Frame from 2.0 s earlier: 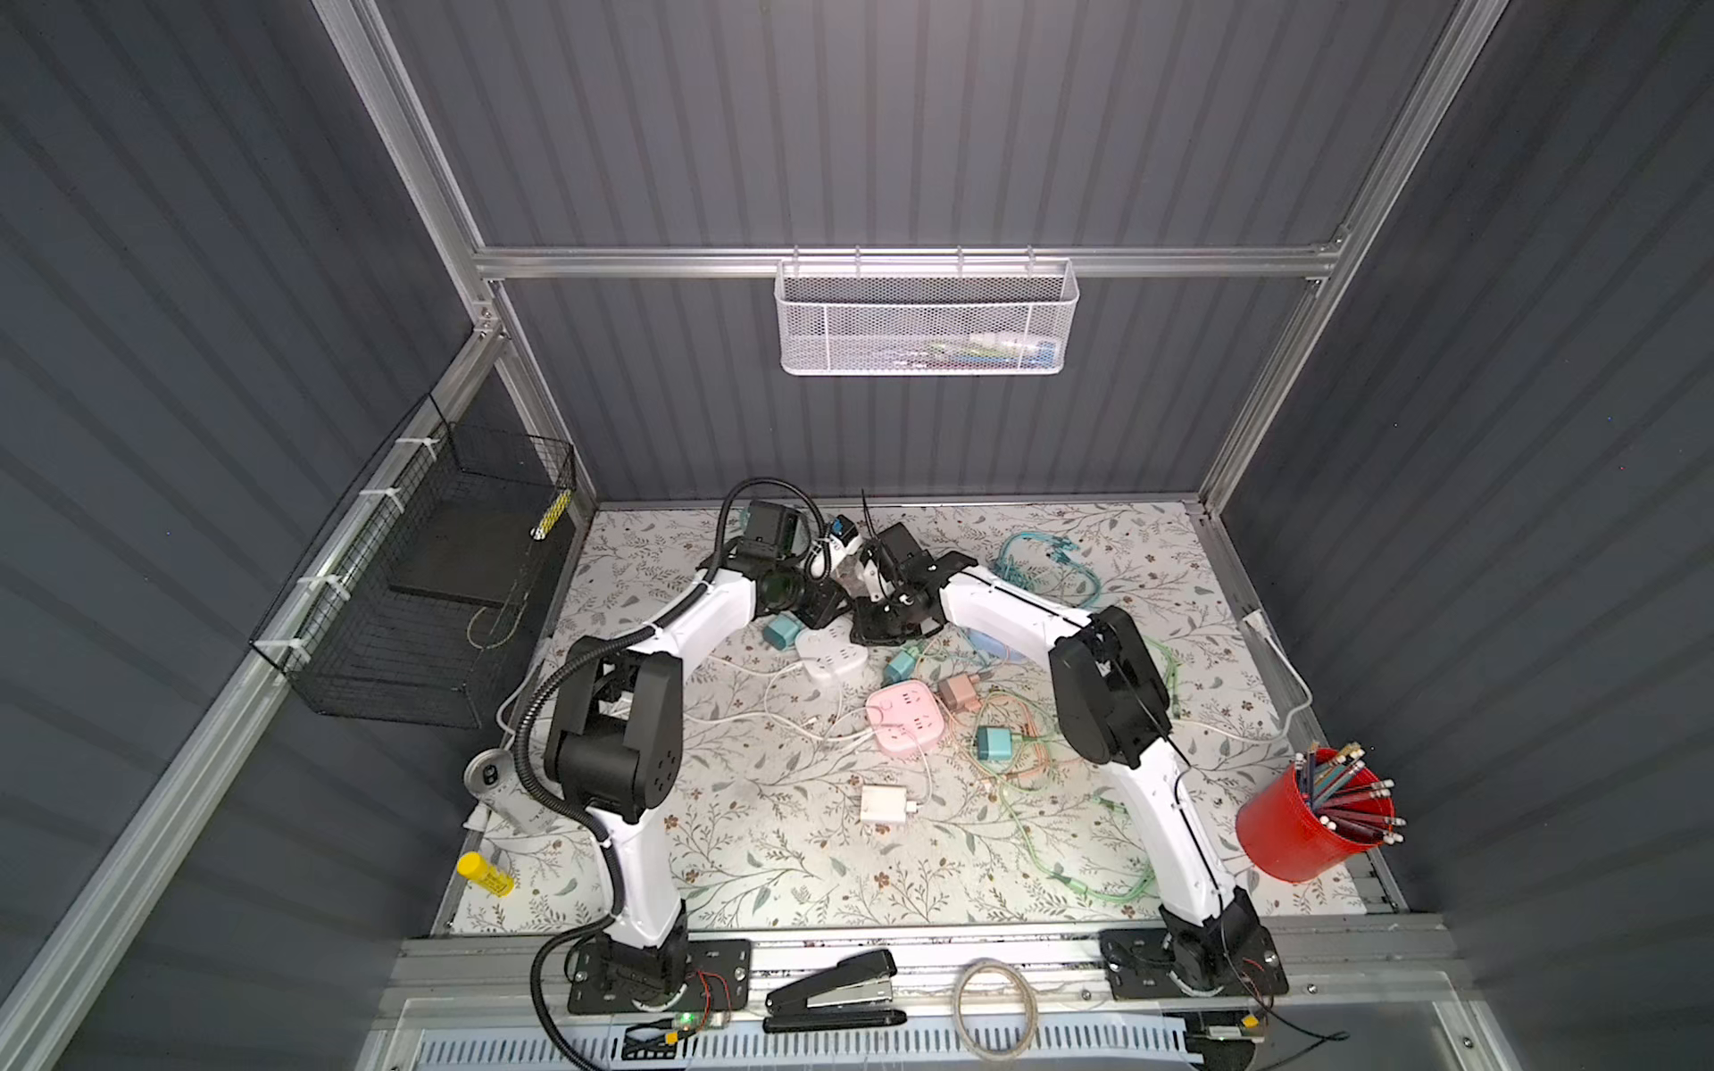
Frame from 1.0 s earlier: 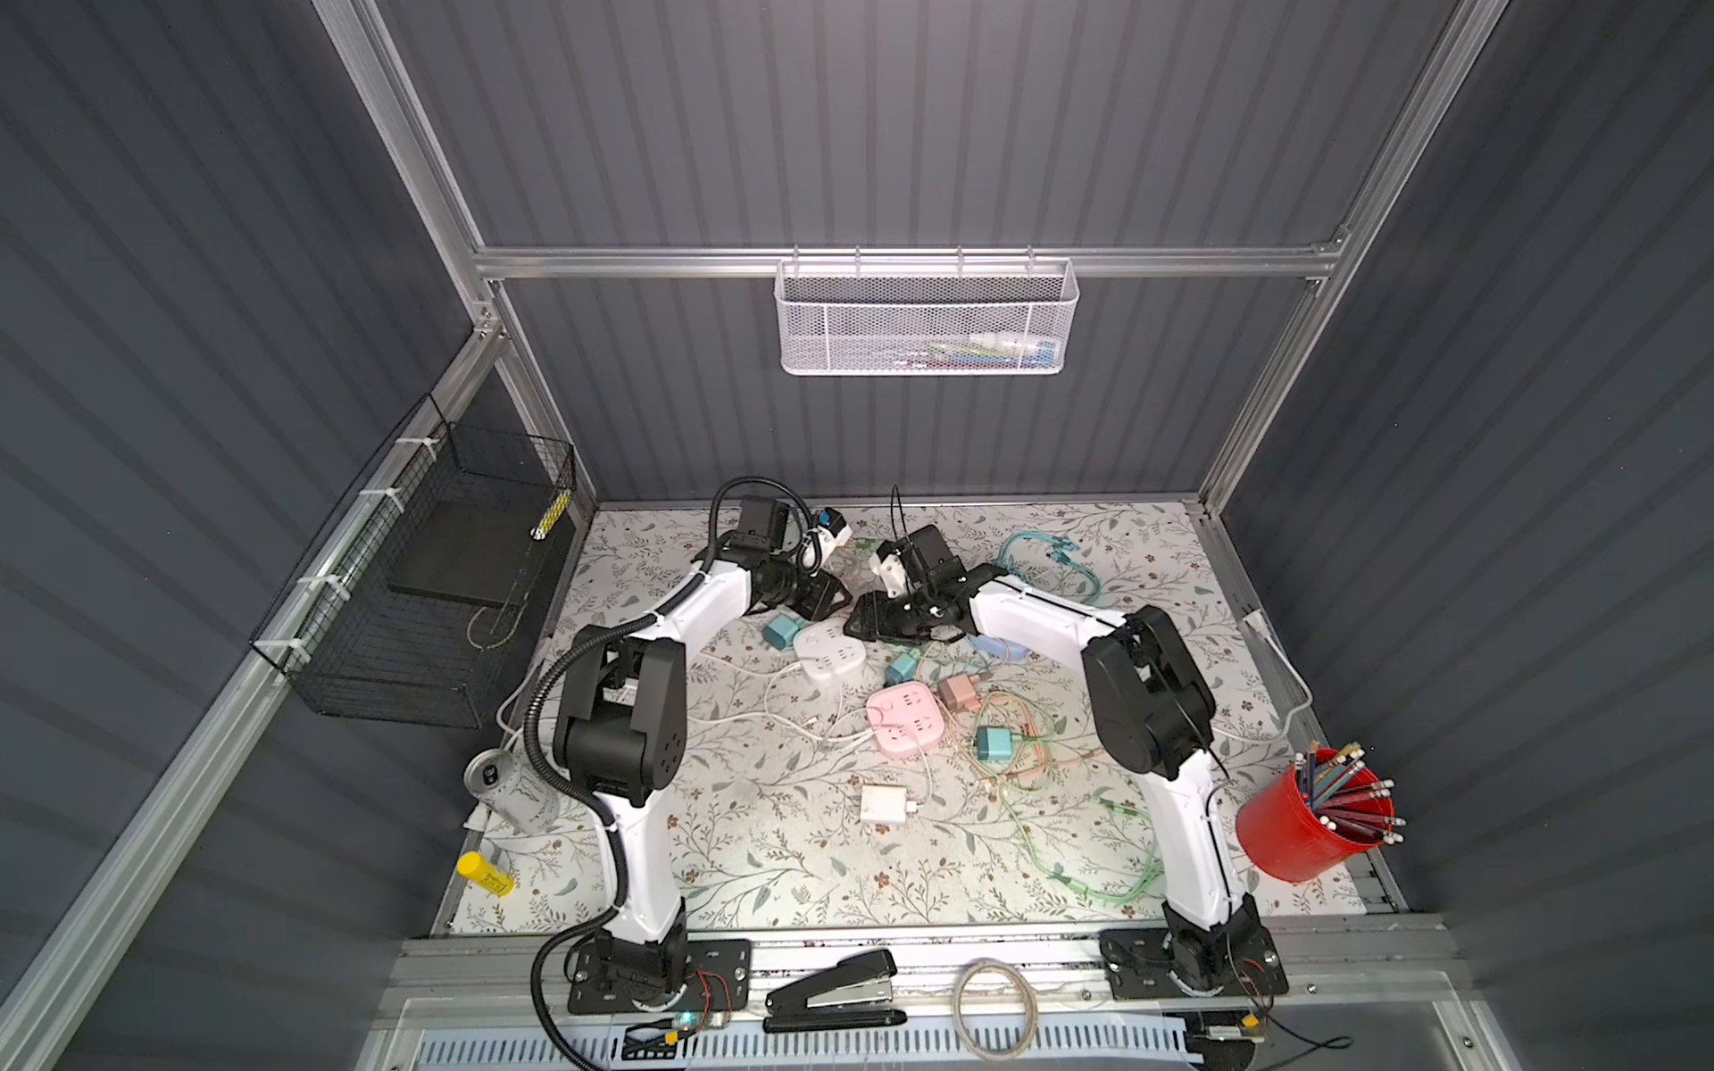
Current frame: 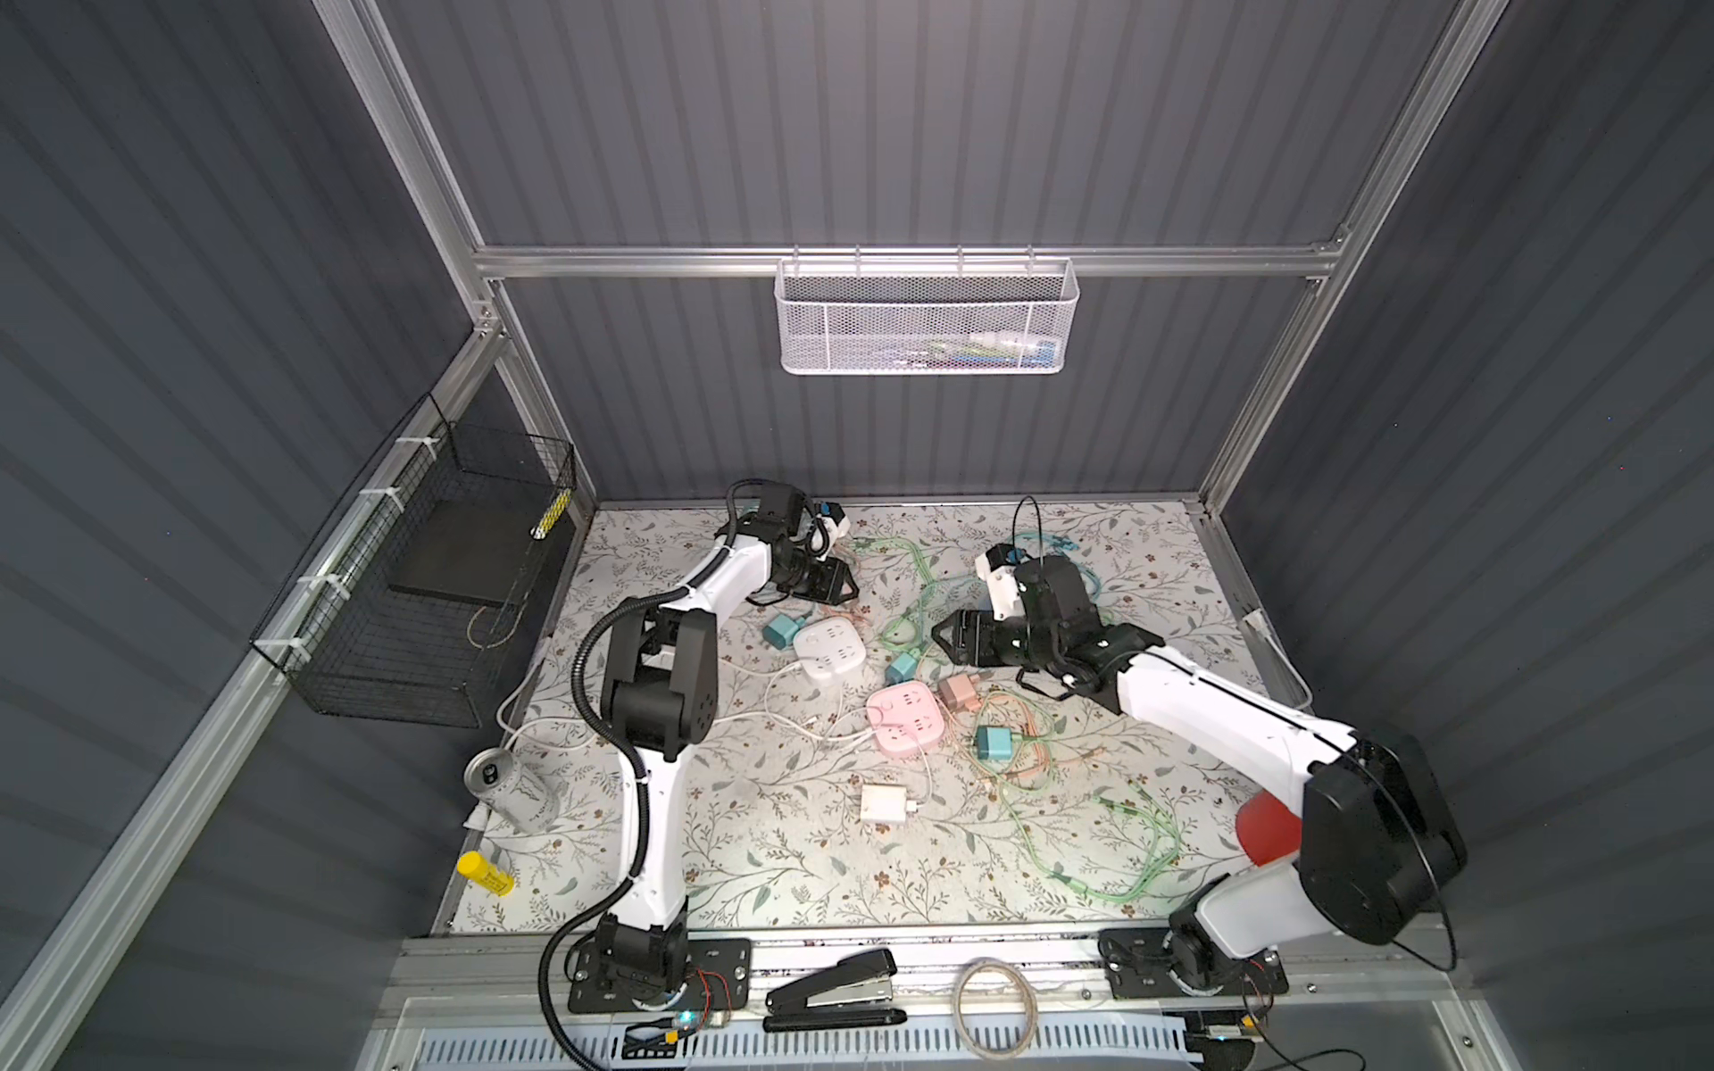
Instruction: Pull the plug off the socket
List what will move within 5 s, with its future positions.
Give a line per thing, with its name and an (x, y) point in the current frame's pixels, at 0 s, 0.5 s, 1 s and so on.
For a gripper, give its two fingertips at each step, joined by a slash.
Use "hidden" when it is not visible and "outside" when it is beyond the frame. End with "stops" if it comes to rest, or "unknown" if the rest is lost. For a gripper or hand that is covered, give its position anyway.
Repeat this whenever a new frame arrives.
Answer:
left gripper: (852, 600)/(860, 586) (855, 600)/(862, 585) (859, 600)/(865, 585) (862, 600)/(868, 584) (856, 591)/(859, 566) (901, 600)/(906, 571) (939, 628)/(949, 599) (967, 645)/(979, 614) (989, 650)/(1004, 618) (999, 644)/(1015, 612) (1000, 644)/(1016, 612)
right gripper: (937, 651)/(935, 624) (964, 658)/(963, 631) (991, 665)/(992, 638) (1018, 672)/(1020, 645) (1027, 668)/(1030, 641) (1035, 660)/(1040, 633) (1030, 644)/(1040, 617) (1025, 634)/(1038, 609) stops

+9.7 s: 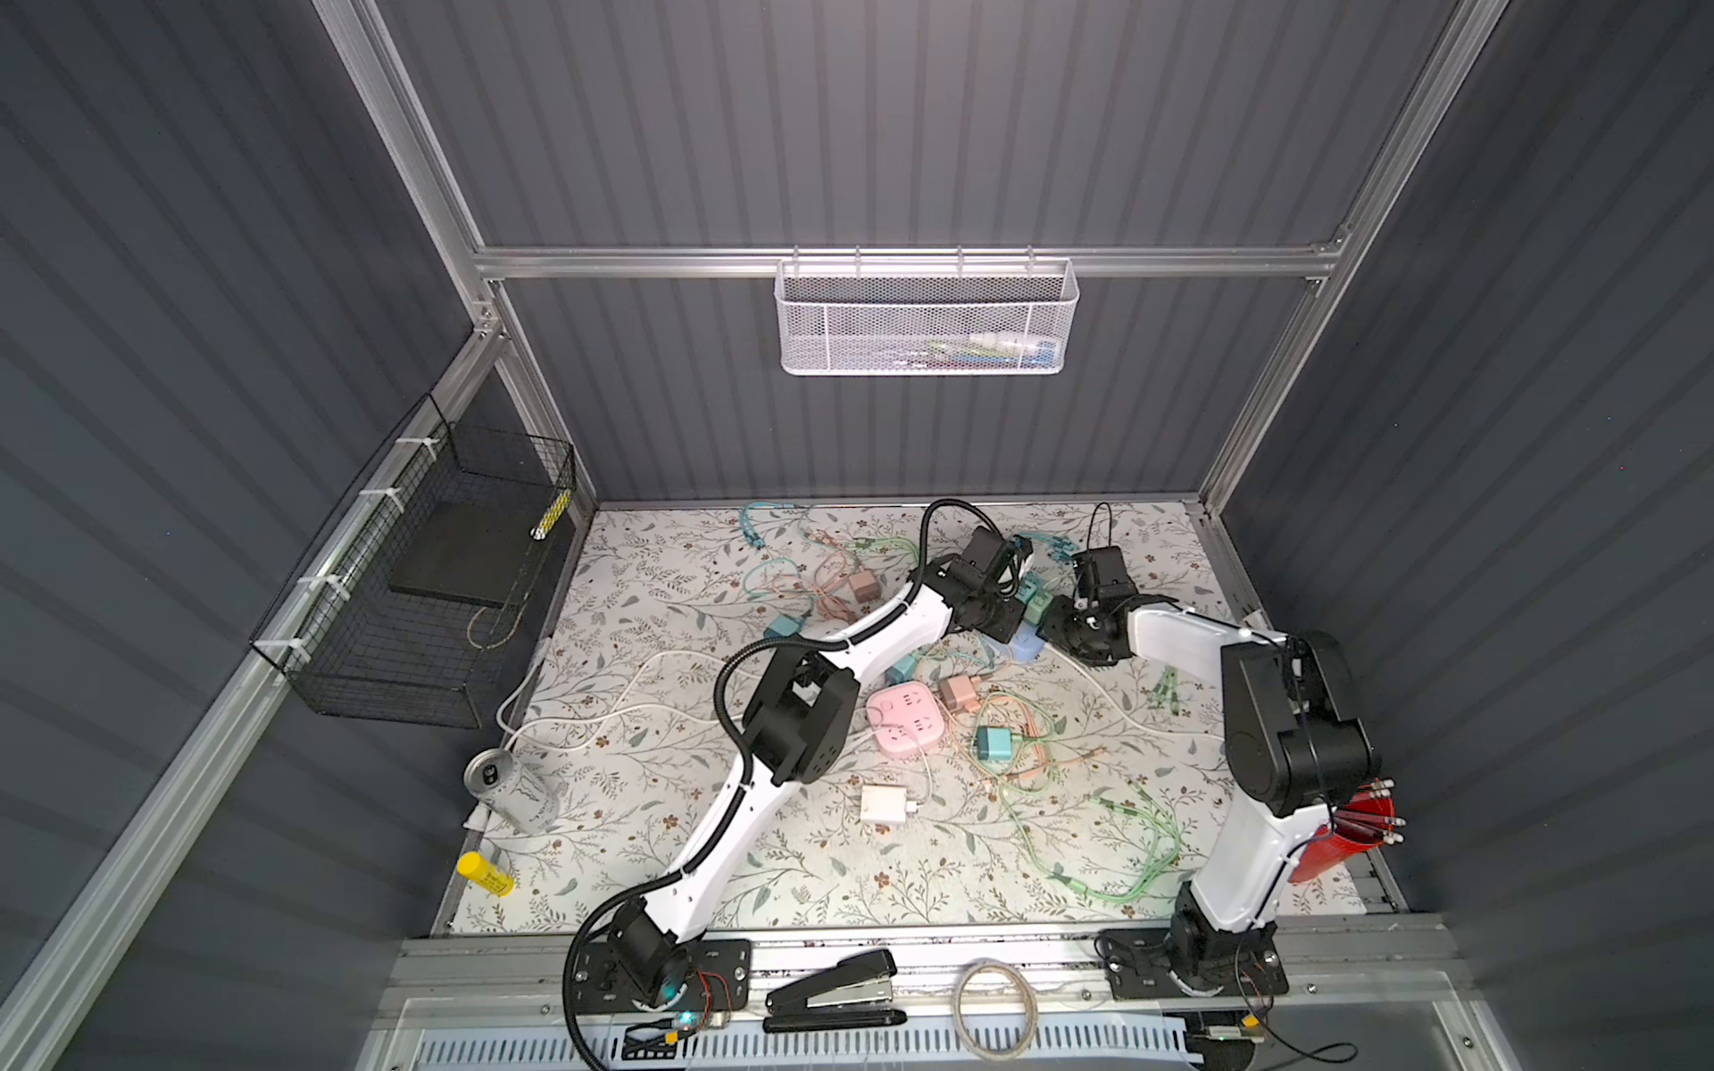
left gripper: (1010, 640)/(1023, 621) (1012, 642)/(1025, 623) (1014, 623)/(1028, 607) (998, 632)/(1013, 616) (972, 601)/(982, 585) (970, 604)/(981, 591) (967, 610)/(977, 597) (973, 615)/(982, 599) (971, 620)/(974, 600) (954, 610)/(957, 583) (931, 591)/(936, 561)

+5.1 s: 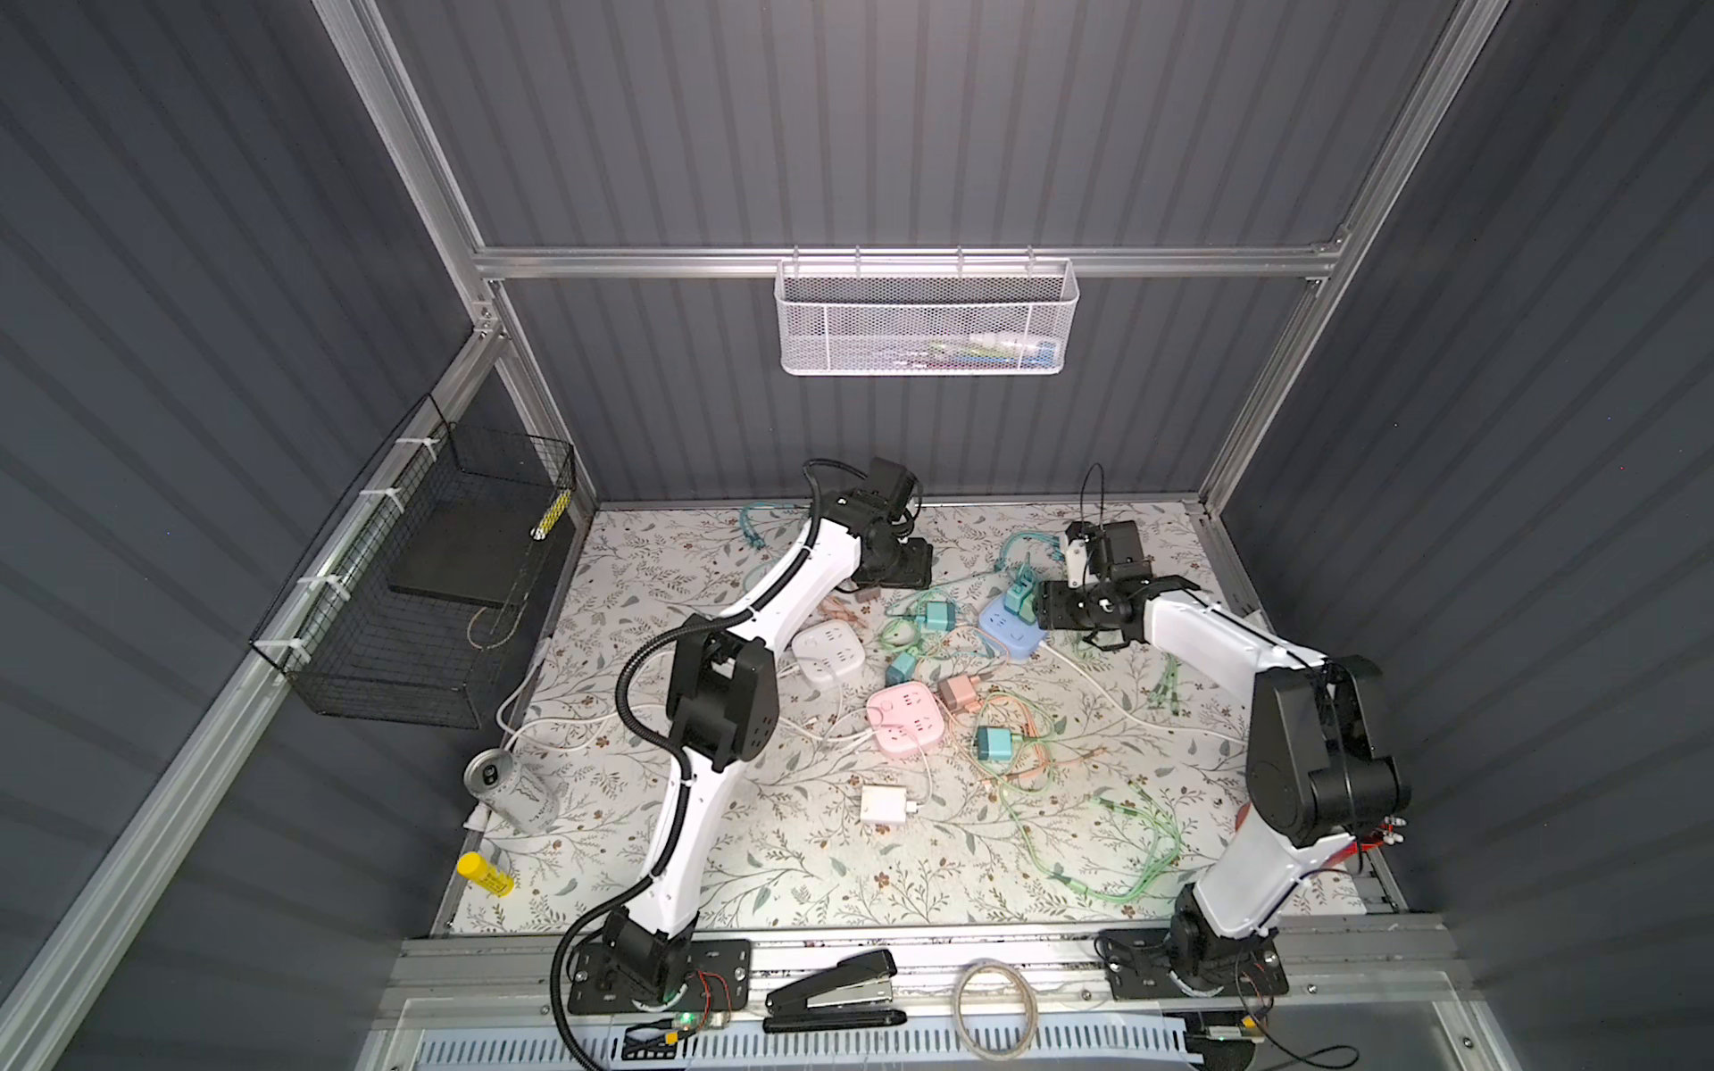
left gripper: (927, 586)/(932, 557) (967, 600)/(974, 570) (988, 609)/(994, 582) (995, 619)/(1002, 592) (998, 627)/(1007, 601) stops
right gripper: (1036, 624)/(1039, 592) (1036, 630)/(1028, 601) (1034, 629)/(1020, 606) (1034, 629)/(1020, 610) (1033, 631)/(1020, 615) (1031, 635)/(1020, 619) (1031, 637)/(1018, 621) (1028, 640)/(1015, 624) (1028, 640)/(1015, 624) (1035, 639)/(1022, 622) (1044, 638)/(1030, 619)

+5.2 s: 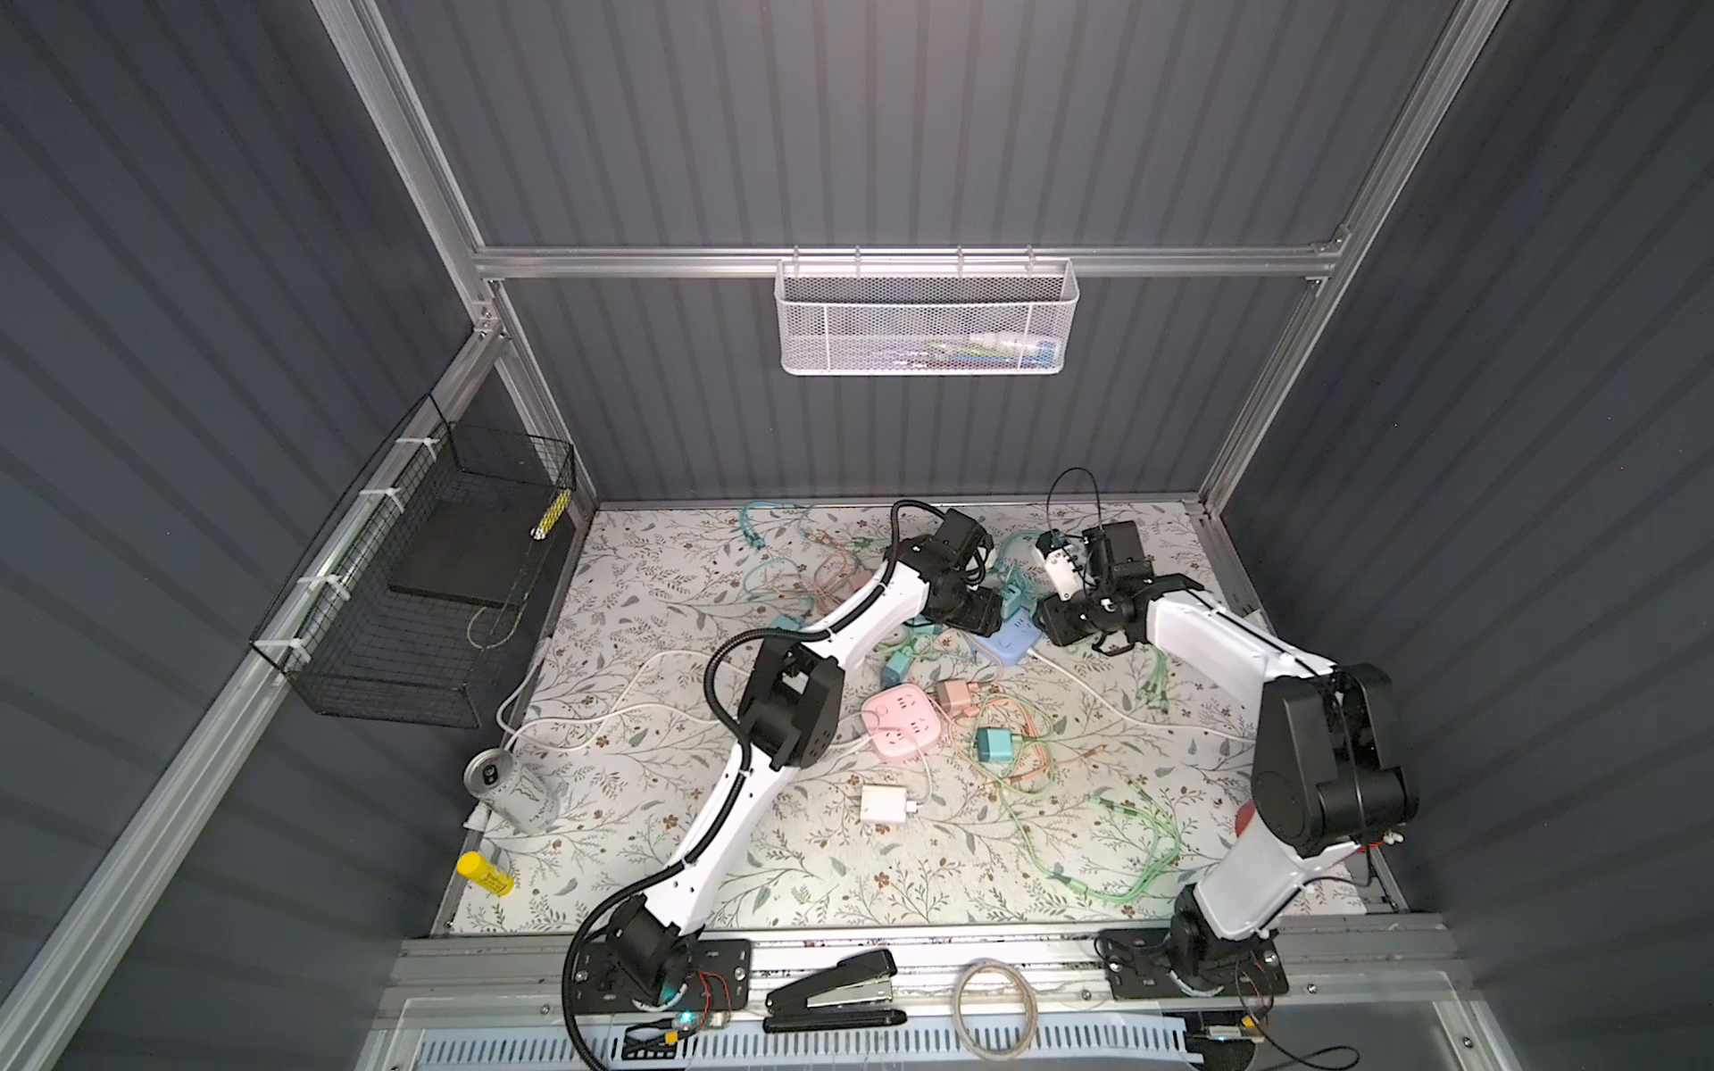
right gripper: (1047, 637)/(1034, 619) (1072, 654)/(1061, 634) (1093, 672)/(1085, 651) (1094, 674)/(1083, 646) (1088, 657)/(1080, 627) (1055, 641)/(1045, 614) (1020, 633)/(1004, 610) stops

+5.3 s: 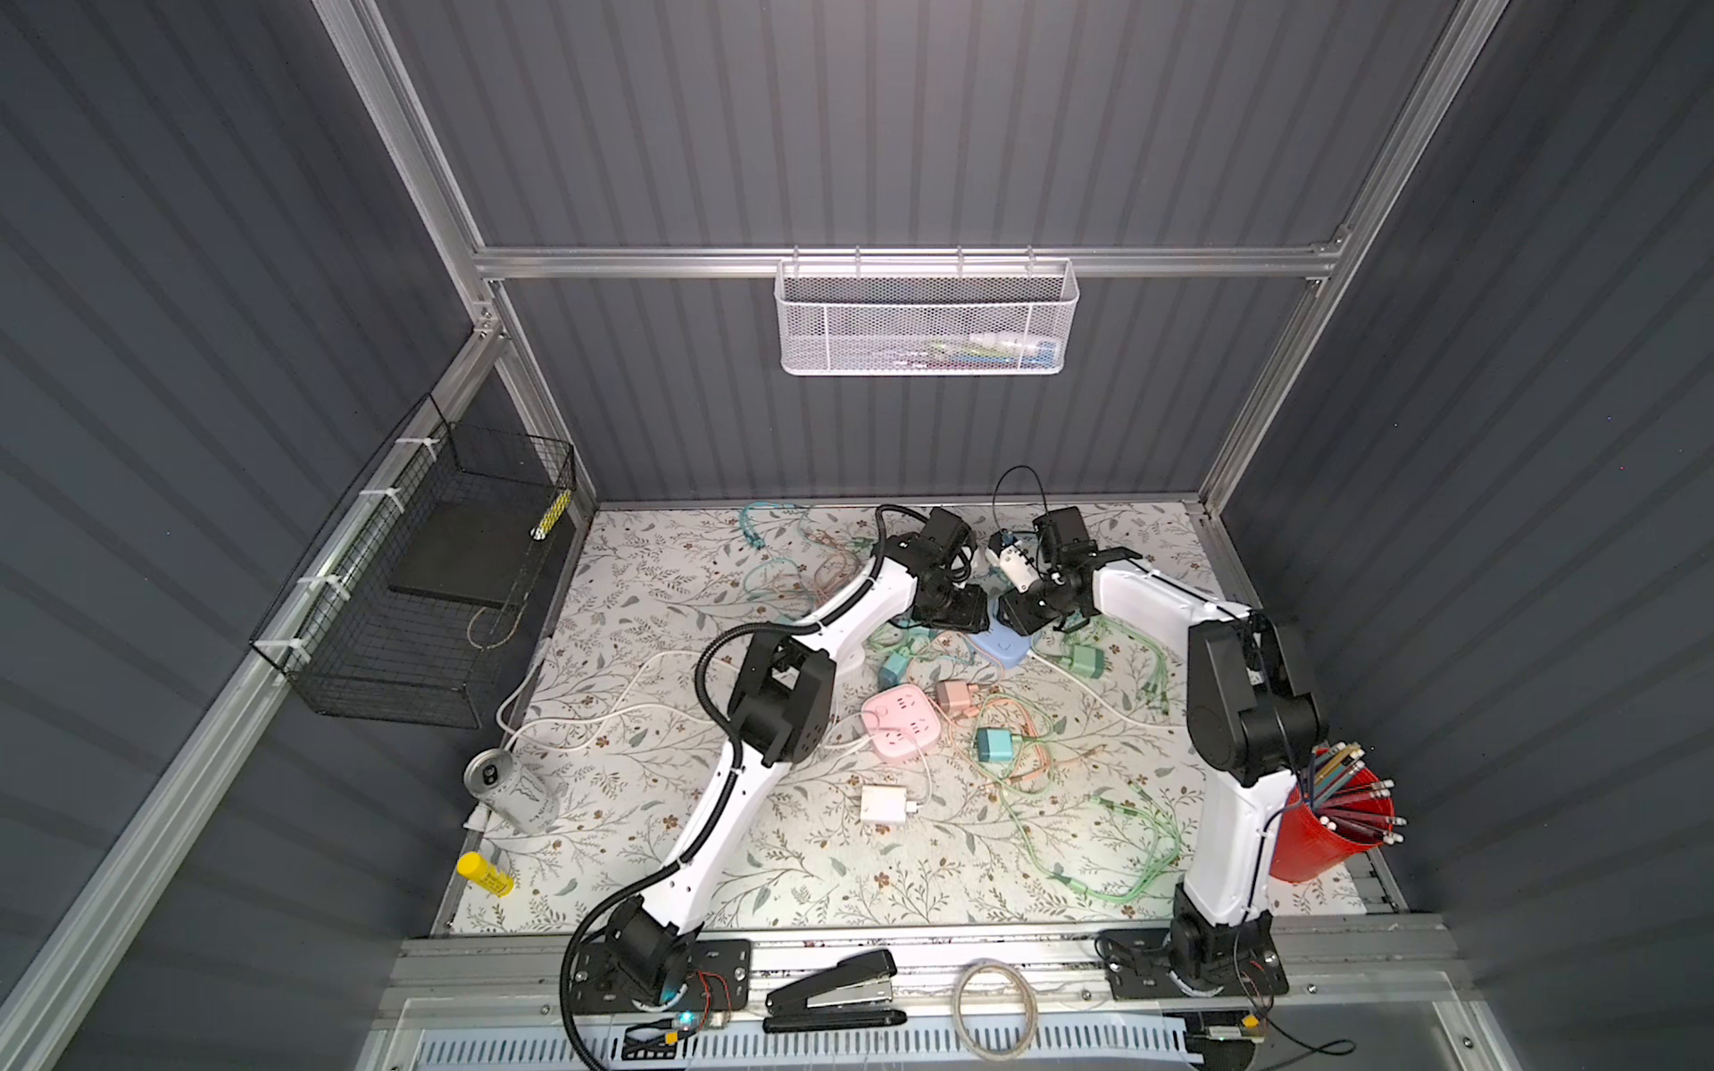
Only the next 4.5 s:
right gripper: (1012, 632)/(999, 619) (1024, 627)/(1012, 612) (1035, 621)/(1026, 606) (1047, 616)/(1039, 600) (1050, 613)/(1045, 597) (1055, 616)/(1047, 600) (1050, 613)/(1047, 584) (1071, 633)/(1068, 602) (1092, 653)/(1090, 619) (1106, 677)/(1103, 643)

